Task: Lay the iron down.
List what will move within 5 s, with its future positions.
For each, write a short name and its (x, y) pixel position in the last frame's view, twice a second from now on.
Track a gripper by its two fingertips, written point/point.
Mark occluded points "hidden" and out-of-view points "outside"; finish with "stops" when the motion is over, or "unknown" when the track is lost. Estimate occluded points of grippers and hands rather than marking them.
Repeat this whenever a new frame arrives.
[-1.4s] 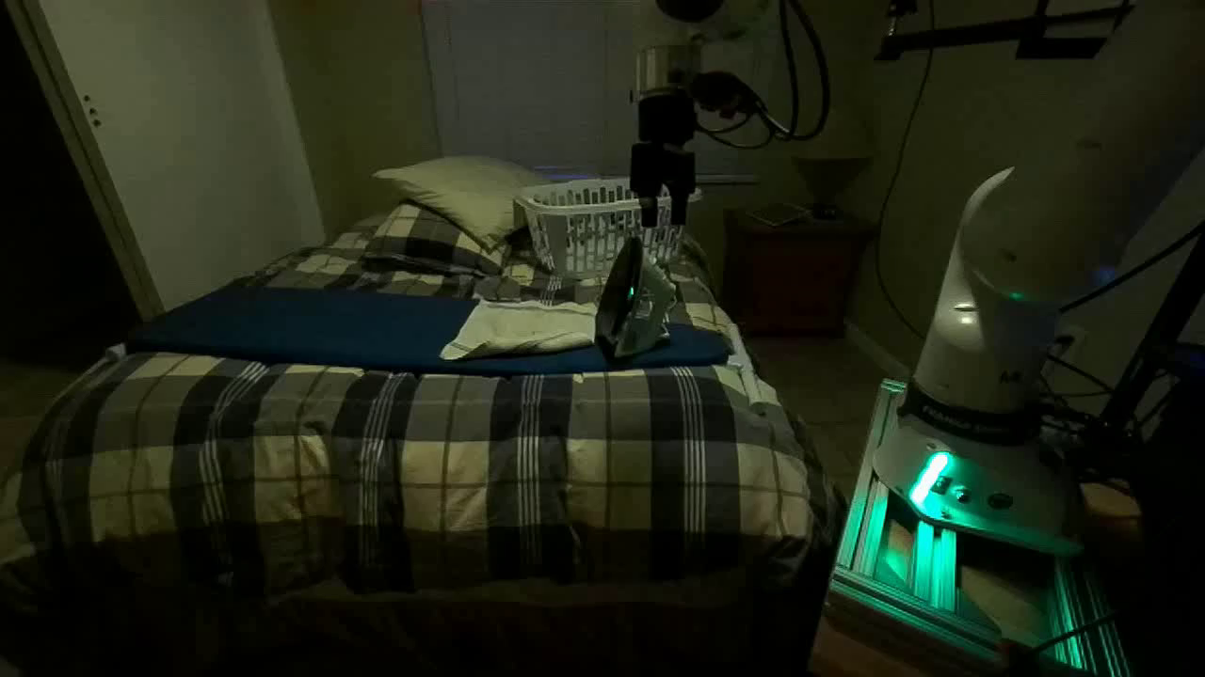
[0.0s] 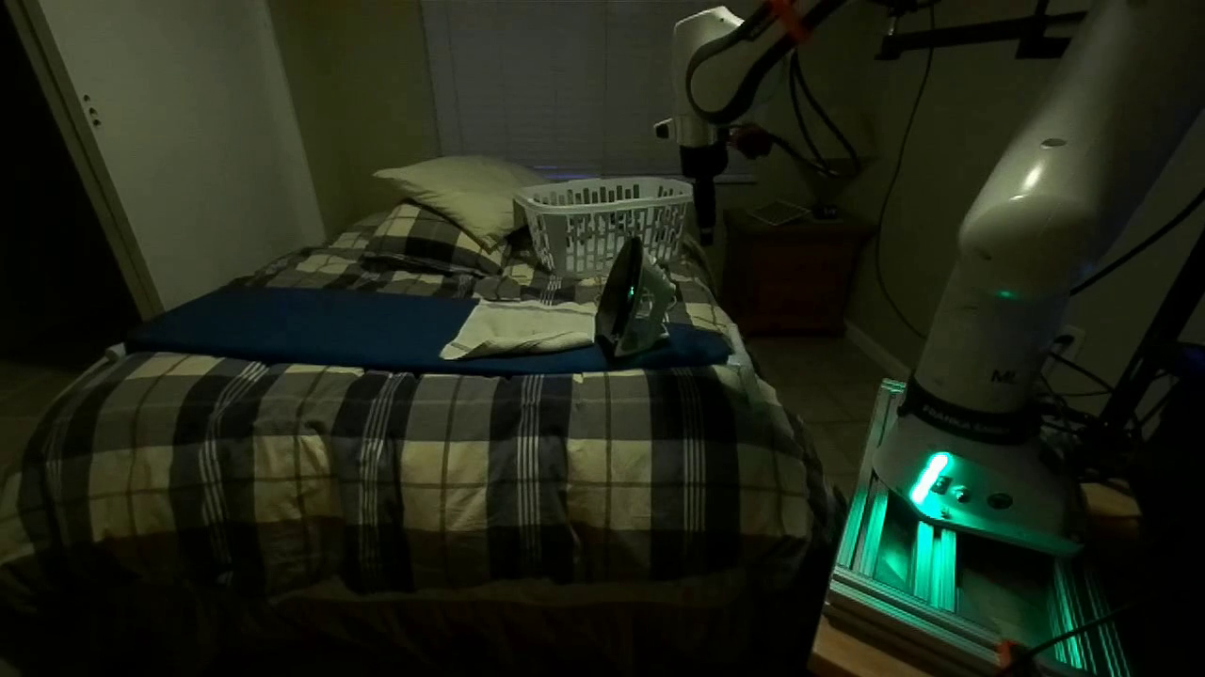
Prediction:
gripper: (703, 224)/(706, 243) (692, 235)/(694, 254) (688, 253)/(692, 270) (671, 264)/(679, 279) (656, 277)/(665, 290) (655, 291)/(659, 297) (652, 287)/(655, 292) (653, 266)/(655, 273) (648, 273)/(648, 280) (628, 276)/(628, 282) (612, 285)/(613, 291)

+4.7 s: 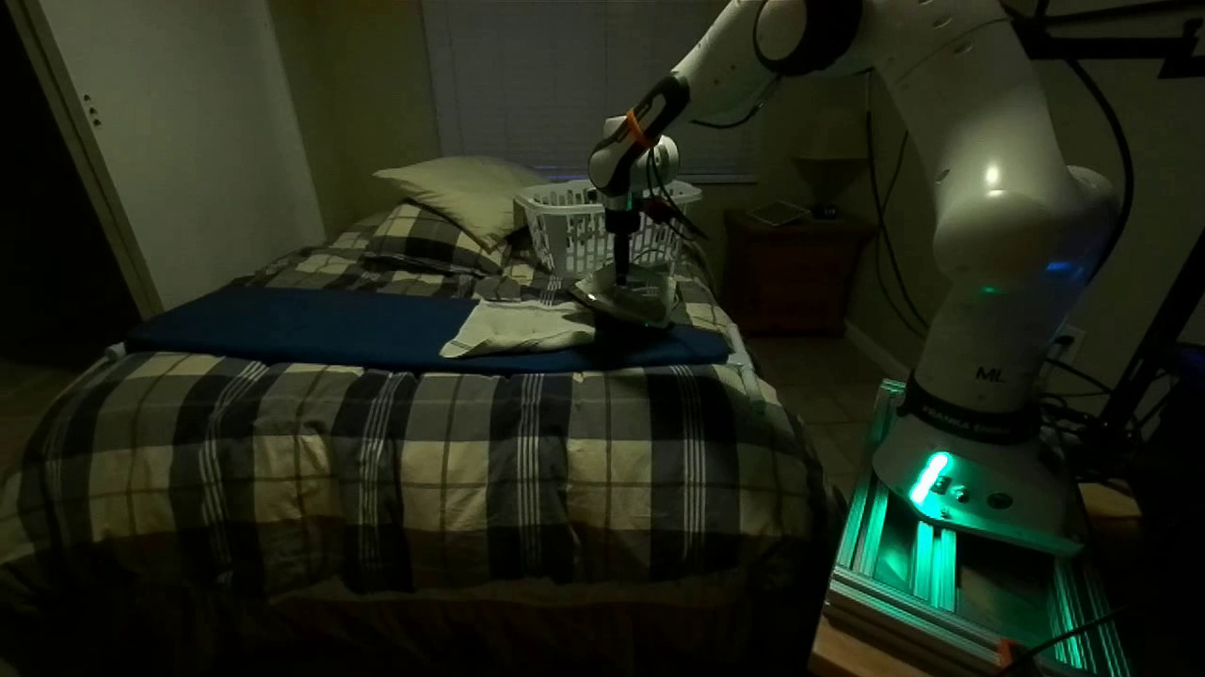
clothes iron: (627, 295) (618, 301) (618, 302) (616, 308) (606, 317) (607, 323) (610, 327) (614, 327) stops
gripper: (622, 277)/(623, 284) (609, 287)/(610, 293) (609, 289)/(610, 295) (603, 300)/(605, 306) (592, 311)/(596, 315) (595, 318)/(599, 321) (599, 321)/(605, 323) (607, 317)/(612, 318) (627, 299)/(632, 301) (619, 279)/(629, 287) (602, 248)/(613, 261)

